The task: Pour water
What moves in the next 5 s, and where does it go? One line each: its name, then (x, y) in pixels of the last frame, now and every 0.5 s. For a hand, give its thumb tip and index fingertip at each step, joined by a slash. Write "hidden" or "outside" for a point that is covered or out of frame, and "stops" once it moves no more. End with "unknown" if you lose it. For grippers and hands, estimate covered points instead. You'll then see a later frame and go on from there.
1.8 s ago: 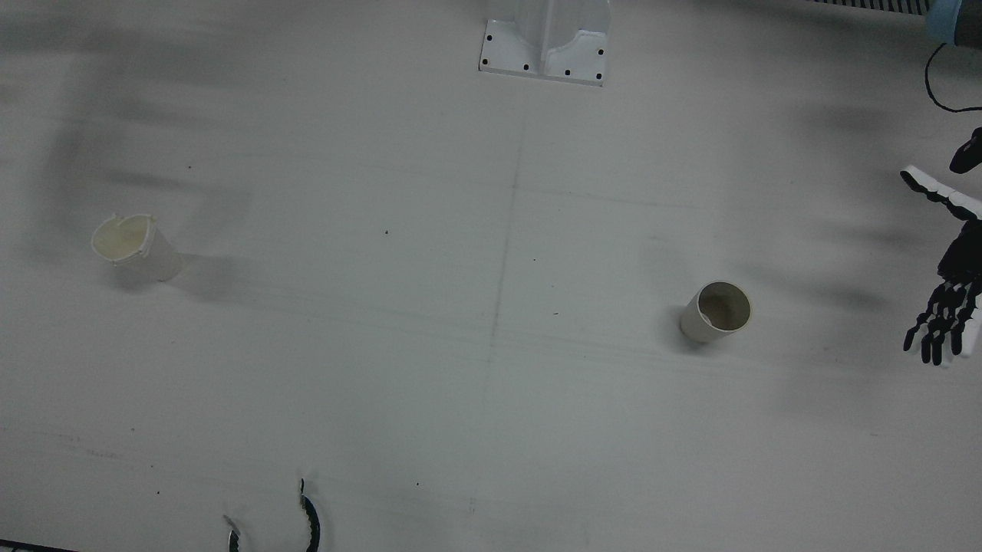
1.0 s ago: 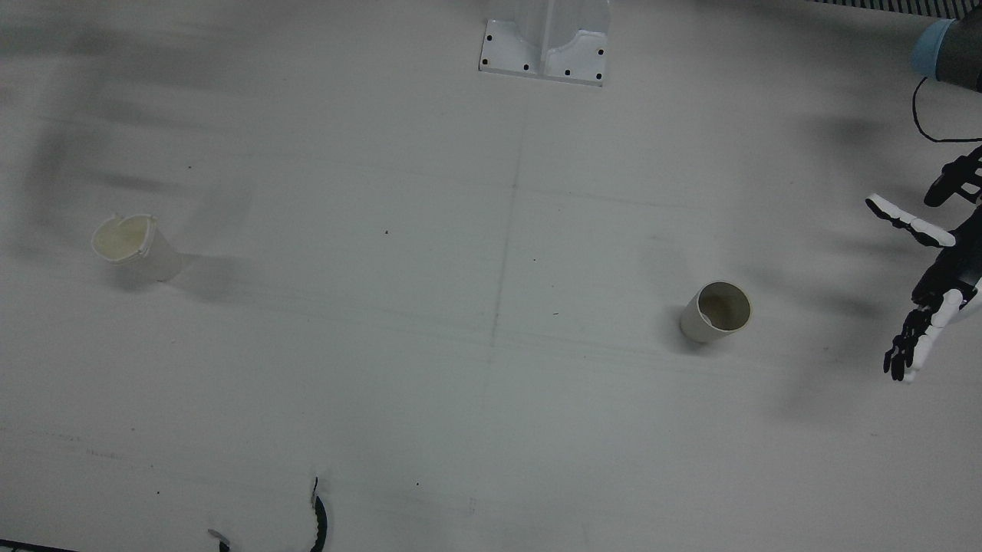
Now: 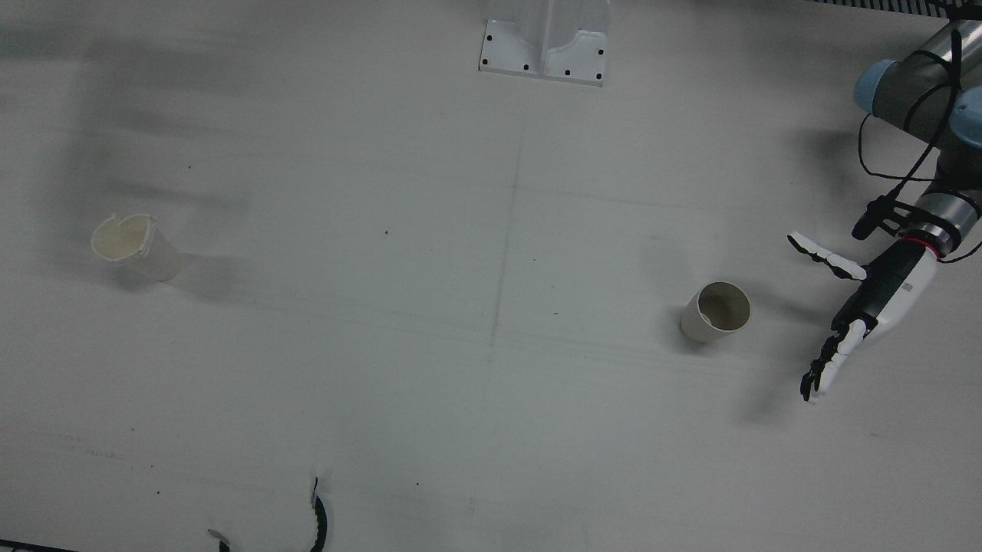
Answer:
right robot hand: (789, 235)/(813, 399) (775, 239)/(801, 397) (761, 243)/(789, 396) (747, 247)/(777, 394) (728, 249)/(754, 395) (711, 251)/(733, 396) (700, 255)/(720, 396) (695, 262)/(713, 391) (688, 269)/(703, 375) (679, 277)/(691, 347) (672, 281)/(682, 323)

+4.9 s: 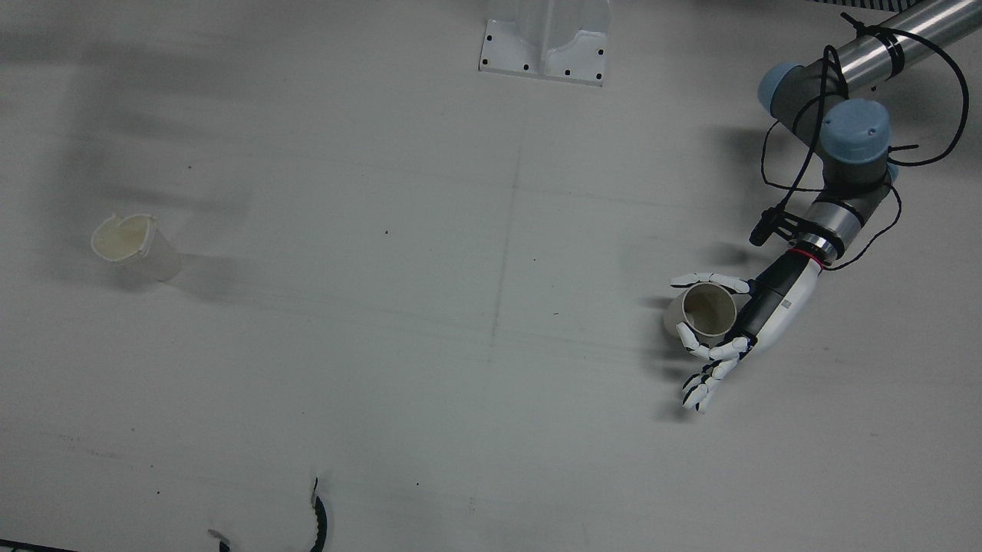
white cup with spout: (137, 247) (137, 247) (137, 247) (137, 247) (137, 247) (139, 246) (98, 222) (64, 204) hidden hidden hidden
round beige cup: (701, 313) (703, 300) (706, 293) (712, 293) (717, 294) (723, 295) (708, 290) (659, 275) (568, 250) (580, 254) (593, 257)
left robot hand: outside outside outside outside (146, 209)/(101, 299) (159, 221)/(146, 272) (133, 210)/(94, 248) (109, 199)/(43, 235) outside outside outside
right robot hand: (672, 284)/(681, 325) (674, 272)/(684, 315) (677, 265)/(689, 310) (682, 263)/(695, 310) (688, 263)/(701, 310) (692, 266)/(706, 312) (678, 262)/(690, 307) (629, 247)/(636, 291) (540, 219)/(537, 262) (552, 223)/(550, 266) (564, 227)/(563, 269)

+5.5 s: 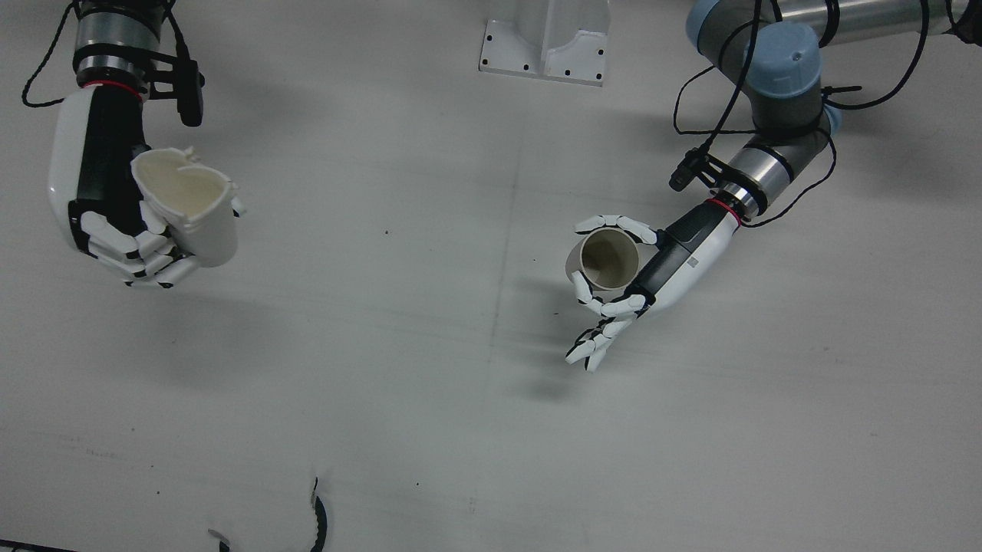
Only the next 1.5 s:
round beige cup: (605, 261) (690, 287) (775, 313) (858, 339)
right robot hand: (575, 230)/(575, 273) (658, 258)/(665, 301) (741, 286)/(754, 329) (821, 313)/(841, 356)

